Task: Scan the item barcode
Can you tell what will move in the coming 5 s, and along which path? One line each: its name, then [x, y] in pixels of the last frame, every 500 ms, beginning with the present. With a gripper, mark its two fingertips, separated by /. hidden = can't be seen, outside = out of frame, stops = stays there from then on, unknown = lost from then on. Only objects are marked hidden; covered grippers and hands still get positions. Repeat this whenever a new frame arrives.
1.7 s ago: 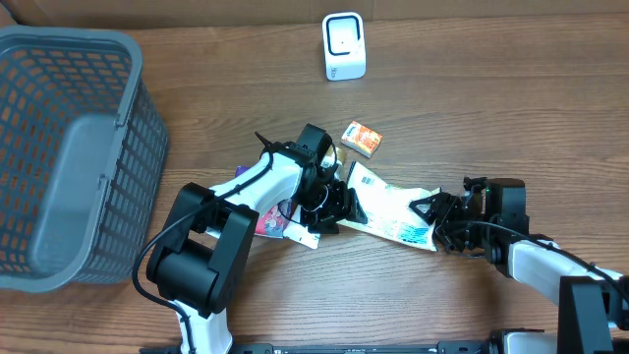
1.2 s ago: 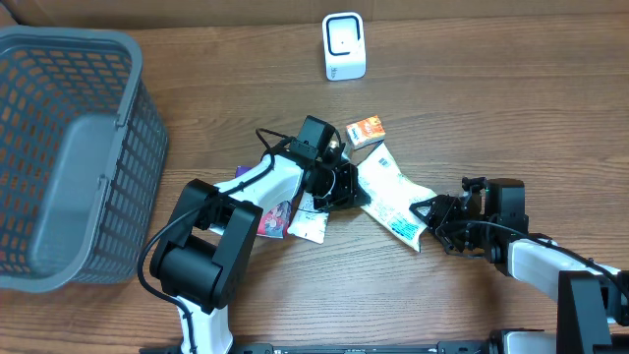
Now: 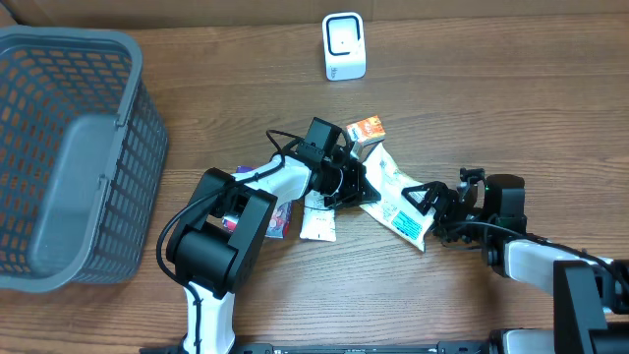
yellow and white snack bag: [397, 198] [397, 195] [393, 206] [401, 208] [422, 181] [406, 184] [411, 131] [421, 70] [418, 27] [369, 44] [361, 38]
robot's left gripper: [378, 198]/[378, 198] [378, 198]/[378, 198] [371, 202]/[378, 199] [294, 102]/[338, 103] [217, 87]/[284, 83] [93, 116]/[174, 91] [83, 120]/[164, 92] [87, 118]/[167, 91] [94, 116]/[173, 91] [105, 113]/[182, 92] [115, 111]/[190, 93]
robot's right gripper: [403, 197]/[420, 215] [405, 201]/[407, 203] [405, 206]/[407, 207] [418, 215]/[419, 216] [443, 174]/[444, 175] [423, 183]/[424, 184] [446, 113]/[448, 113] [428, 39]/[430, 39] [412, 22]/[413, 21] [364, 39]/[365, 38] [357, 35]/[357, 33]

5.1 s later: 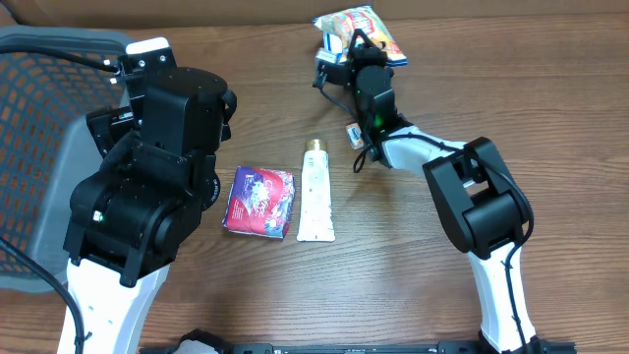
yellow and white snack bag: [360, 37] [370, 38] [362, 28] hidden hidden hidden hidden [621, 205] stops
robot's left gripper: [116, 111]/[190, 93] [116, 111]/[190, 93] [116, 112]/[190, 94] [116, 112]/[190, 94] [125, 118]/[198, 100] [143, 120]/[214, 105] [154, 123]/[224, 106] [155, 138]/[225, 124] [151, 138]/[221, 124] [144, 140]/[214, 125] [143, 140]/[213, 125]
robot's right gripper: [361, 34]/[362, 33] [370, 34]/[370, 33] [363, 25]/[363, 23] [389, 12]/[390, 11] outside outside [511, 58]/[556, 75] [359, 127]/[403, 109] [349, 131]/[390, 118] [350, 144]/[389, 130] [355, 141]/[384, 131]

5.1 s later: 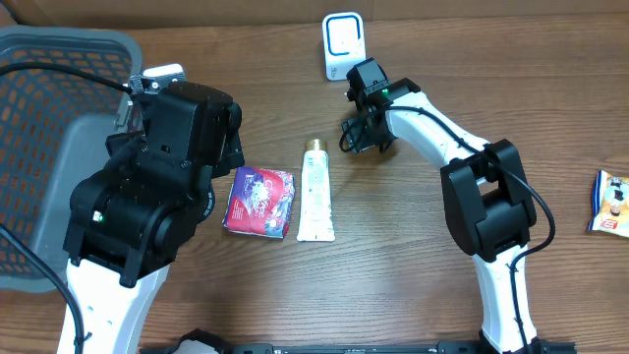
small orange packet: [366, 137] [371, 140] [369, 132] hidden [360, 57] [373, 51] [387, 54] [357, 47] [338, 27] [336, 19] [341, 22]
robot's right gripper: [356, 143]/[385, 132] [365, 149]/[391, 139] [358, 108]/[387, 98] [351, 85]/[379, 70] [334, 92]/[350, 59] [389, 74]/[387, 36] [387, 83]/[381, 47] [336, 70]/[355, 47] [331, 26]/[353, 32] outside/[332, 16] [344, 1]/[337, 30]

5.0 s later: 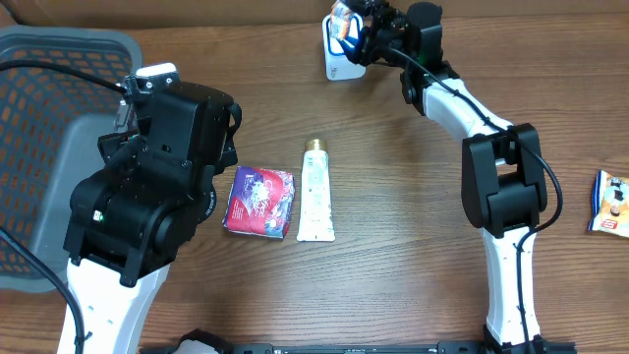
small orange packet: [341, 22] [341, 21] [341, 20] [343, 25] [342, 33] [341, 36] [341, 37] [342, 36] [344, 34] hidden hidden
robot's right gripper: [344, 1]/[337, 30] [345, 7]/[336, 32] [344, 5]/[337, 26] [345, 14]/[342, 35] [345, 14]/[340, 42] [341, 17]/[335, 46] [342, 19]/[334, 49] [339, 19]/[335, 39] [363, 50]/[365, 64] [585, 114]/[599, 139] outside

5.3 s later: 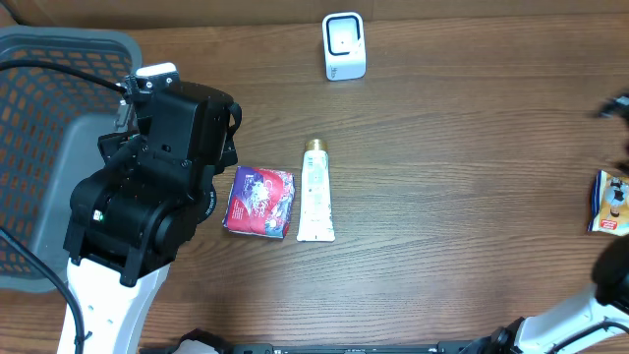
white tube with gold cap: [316, 192] [316, 192] [316, 192] [314, 191] [312, 191] [309, 191] [329, 201] [346, 209] [343, 209] [346, 209] [357, 206]
robot's right gripper: [583, 115]/[611, 160] [356, 159]/[393, 163] [320, 203]/[345, 206] [299, 201]/[320, 208] [312, 200]/[314, 201] [311, 199]/[312, 199] [334, 213]/[334, 213] [336, 218]/[361, 219] [331, 213]/[353, 215] [341, 219]/[342, 219] [347, 225]/[348, 225]

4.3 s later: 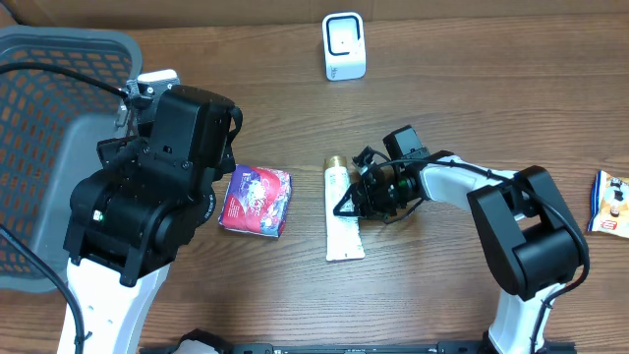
white tube with gold cap: [341, 209] [352, 207] [363, 205] [369, 212] [369, 215] [382, 166] [400, 62] [395, 14] [384, 17] [362, 28] [359, 31]
robot's right gripper: [338, 217]/[347, 218] [340, 219]/[341, 219] [365, 217]/[365, 217] [370, 226]/[370, 225] [371, 229]/[371, 228] [384, 197]/[385, 197] [399, 79]/[400, 79] [402, 10]/[403, 9] [392, 29]/[392, 29] [373, 40]/[373, 39] [370, 28]/[370, 27]

